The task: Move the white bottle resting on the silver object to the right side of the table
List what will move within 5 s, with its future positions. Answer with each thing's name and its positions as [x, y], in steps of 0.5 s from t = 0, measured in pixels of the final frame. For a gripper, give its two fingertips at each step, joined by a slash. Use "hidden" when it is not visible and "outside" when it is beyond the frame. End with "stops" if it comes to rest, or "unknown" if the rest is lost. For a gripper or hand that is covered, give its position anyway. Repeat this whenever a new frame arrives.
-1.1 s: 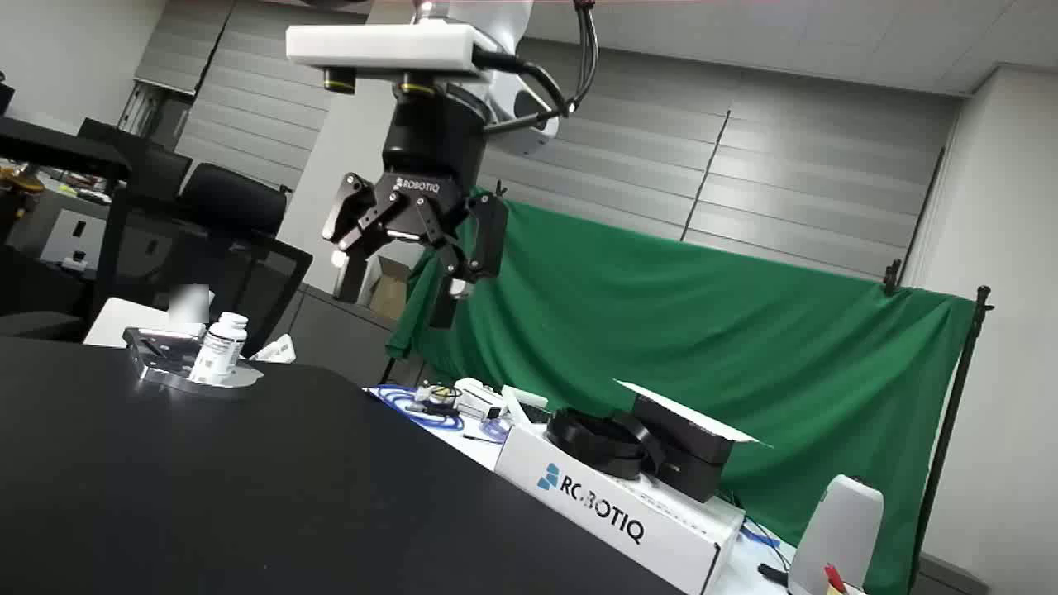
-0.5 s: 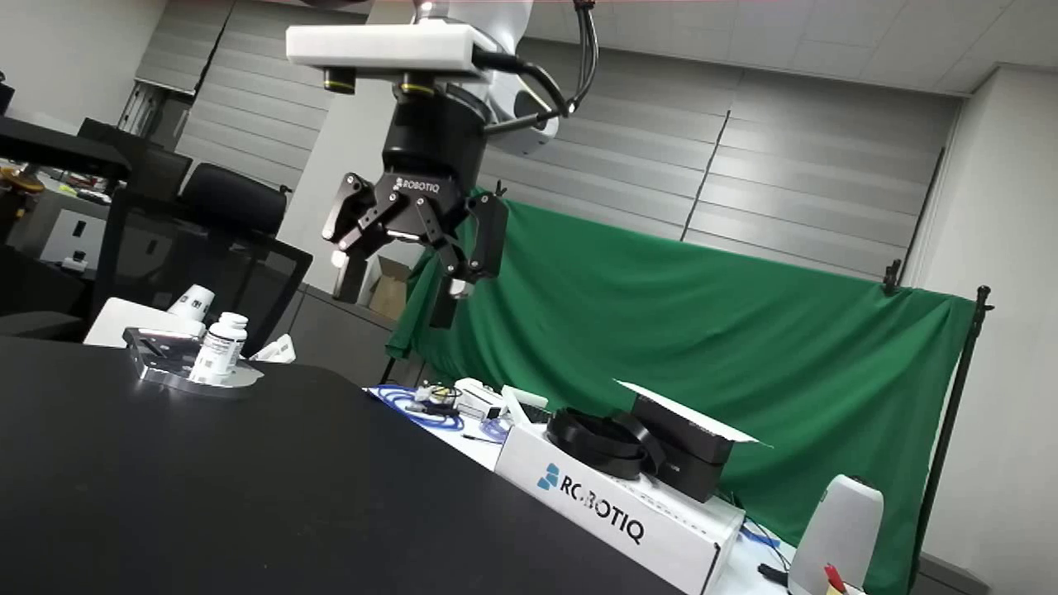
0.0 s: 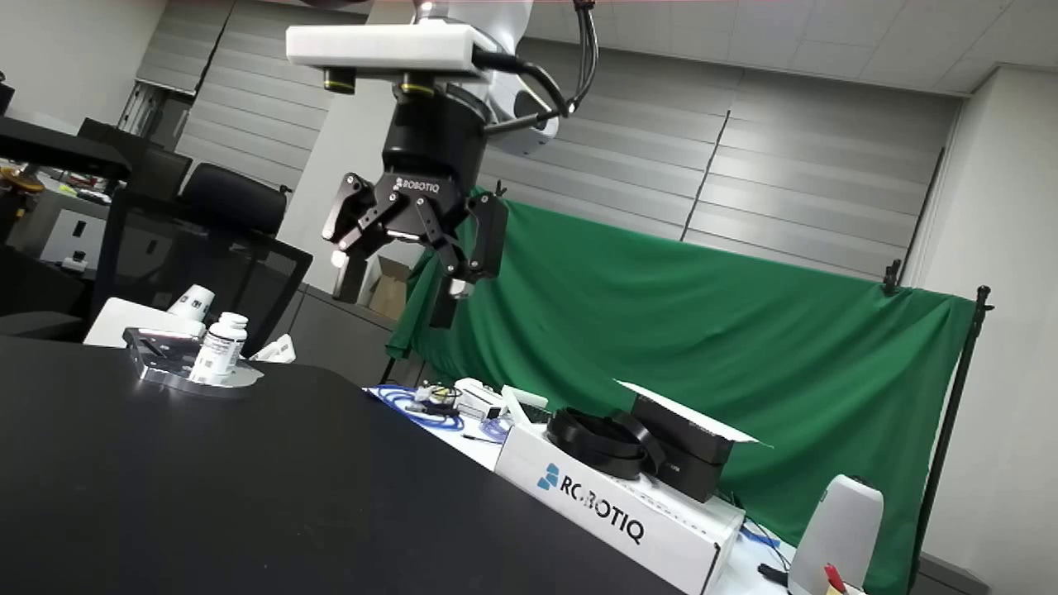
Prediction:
black two-finger gripper: [344, 299]/[440, 326] [362, 294]/[441, 317] [380, 289]/[443, 308] [359, 266]/[417, 281] [325, 245]/[381, 260] [323, 253]/[377, 270] [307, 272]/[360, 289] [278, 278]/[329, 294] [240, 264]/[293, 281] [234, 277]/[286, 293] [227, 289]/[278, 306]

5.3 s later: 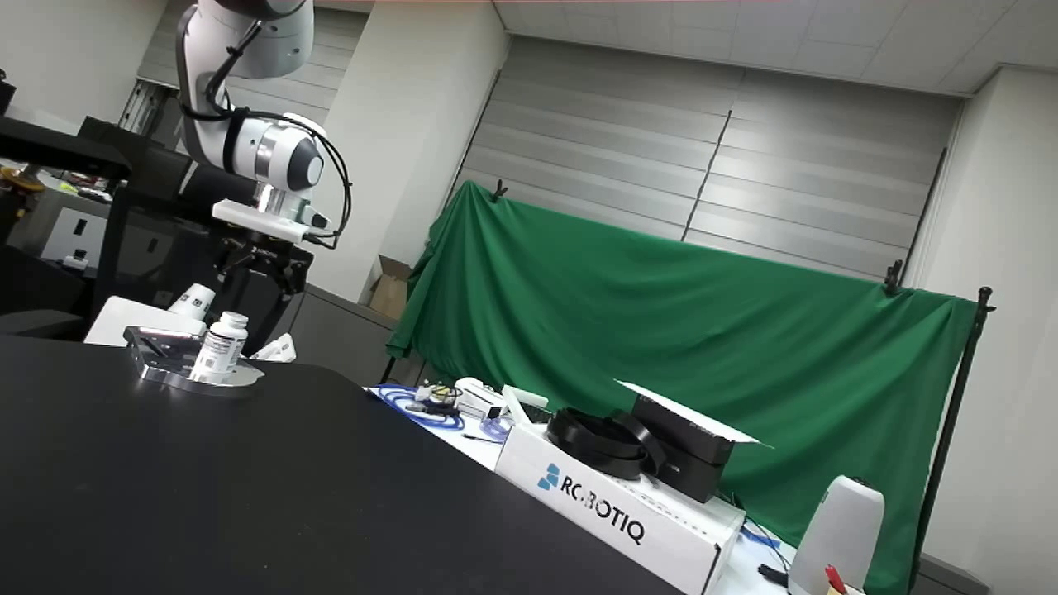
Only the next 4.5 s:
white pill bottle: [218, 350] [218, 350] [218, 350] [246, 354] [292, 361] [338, 367] [377, 397] [393, 425] [382, 435] [375, 436]
black two-finger gripper: [223, 297]/[273, 314] [212, 306]/[263, 323] [212, 314]/[252, 327] [242, 323]/[273, 332] [287, 332]/[315, 340] [332, 342]/[357, 347] [370, 372]/[396, 376] [387, 398]/[413, 404] [377, 404]/[407, 414] [370, 402]/[403, 415]

